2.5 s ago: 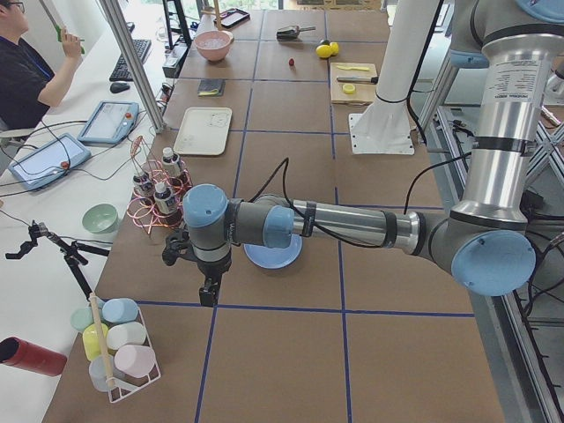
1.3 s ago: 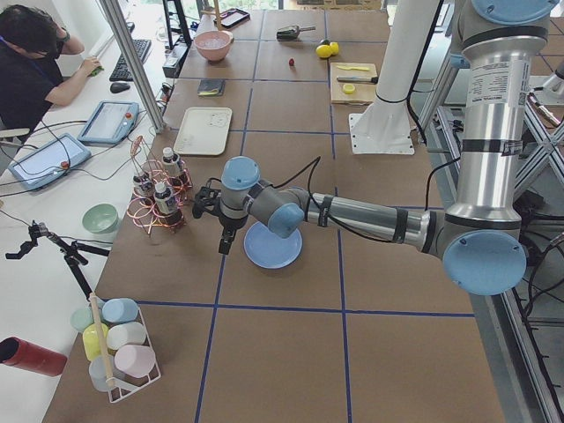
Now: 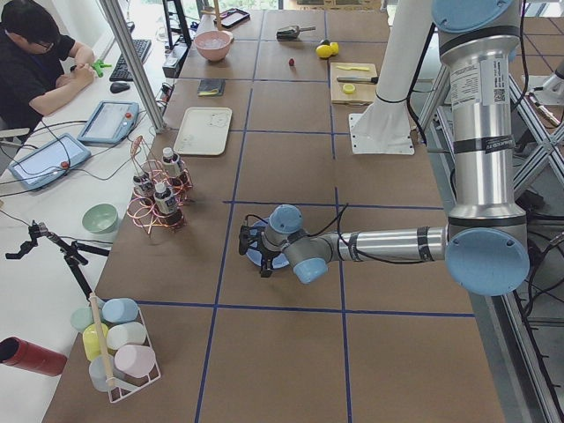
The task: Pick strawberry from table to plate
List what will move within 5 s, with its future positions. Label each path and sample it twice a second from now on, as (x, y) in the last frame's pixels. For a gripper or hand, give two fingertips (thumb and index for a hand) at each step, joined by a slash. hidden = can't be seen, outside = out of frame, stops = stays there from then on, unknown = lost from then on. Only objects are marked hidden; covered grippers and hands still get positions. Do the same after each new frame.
blue plate: (272, 244) (272, 244) (273, 241) (274, 236) (255, 190) (252, 160) (265, 148) (278, 136) (282, 132) stops
human hand on the right: (80, 66)/(87, 68) (81, 68)/(88, 69) (81, 68)/(89, 69) (81, 67)/(89, 69) (80, 69)/(88, 70) (81, 70)/(89, 71) (82, 70)/(90, 71) (83, 70)/(91, 71) (79, 74)/(79, 77) (79, 76)/(77, 79) (82, 75)/(84, 78)
robot's left gripper: (261, 272)/(263, 248) (269, 274)/(270, 253) (271, 271)/(272, 264) (274, 256)/(274, 254) (259, 208)/(259, 206) (251, 159)/(251, 158) (273, 141)/(273, 140) (285, 146)/(285, 145) (287, 147)/(284, 139) (278, 139)/(273, 121) (256, 133)/(252, 114)
robot's right gripper: outside outside outside outside outside outside outside outside outside (277, 5)/outside (280, 26)/(282, 20)

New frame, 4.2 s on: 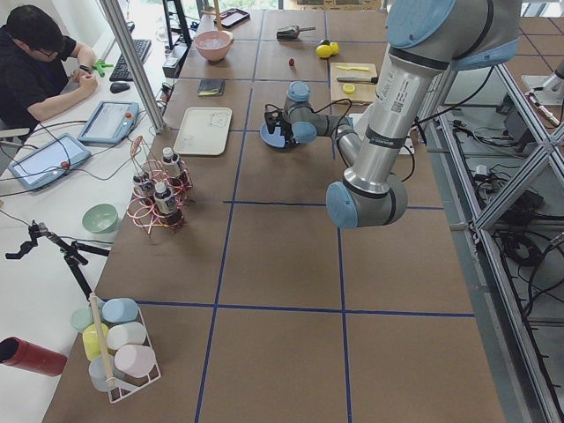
human hand on the right: (77, 77)/(72, 80) (80, 76)/(80, 79) (83, 75)/(87, 77) (86, 74)/(95, 76) stops
robot's left gripper: (283, 146)/(279, 130) (269, 135)/(264, 117) (249, 134)/(246, 114) stops
robot's right gripper: outside (278, 12)/(279, 6) (282, 35)/(283, 28) (285, 53)/(285, 45) (285, 61)/(285, 53) (286, 65)/(286, 56) (288, 65)/(288, 58) stops

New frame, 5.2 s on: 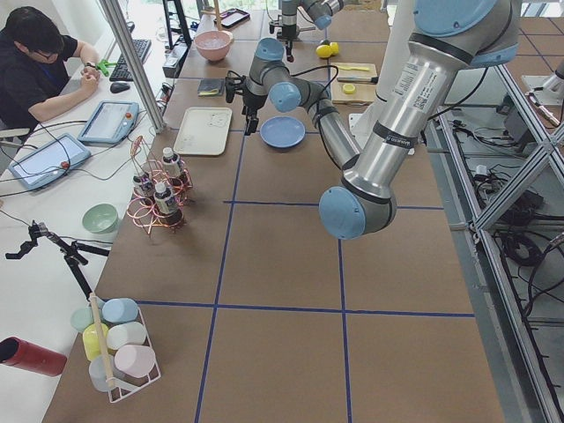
robot's left gripper: (247, 135)/(245, 116) (247, 136)/(245, 117) (241, 139)/(242, 120) (228, 155)/(233, 138) (213, 172)/(221, 155) (212, 175)/(220, 159) (212, 177)/(220, 160) (211, 179)/(220, 162) (208, 181)/(217, 164) (191, 200)/(205, 183) (176, 253)/(193, 232)
robot's right gripper: (288, 61)/(288, 59) (278, 48)/(279, 46) (273, 70)/(274, 67) (271, 106)/(273, 103) (272, 124)/(274, 120) (274, 131)/(276, 127) (275, 133)/(276, 129) (273, 131)/(277, 122) (268, 86)/(272, 74) (260, 49)/(261, 38) (265, 24)/(262, 16)

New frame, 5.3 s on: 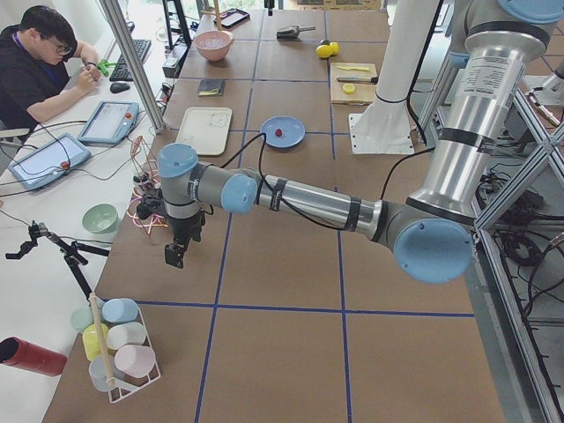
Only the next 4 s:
robot's left gripper: (183, 270)/(199, 245) (185, 283)/(201, 256) (215, 308)/(226, 277) (219, 293)/(229, 262) (224, 294)/(233, 264) stops
robot's right gripper: (271, 14)/(267, 7) (270, 10)/(266, 3) (271, 10)/(268, 3) (275, 11)/(273, 4) (277, 8)/(275, 1) (281, 3)/outside stops

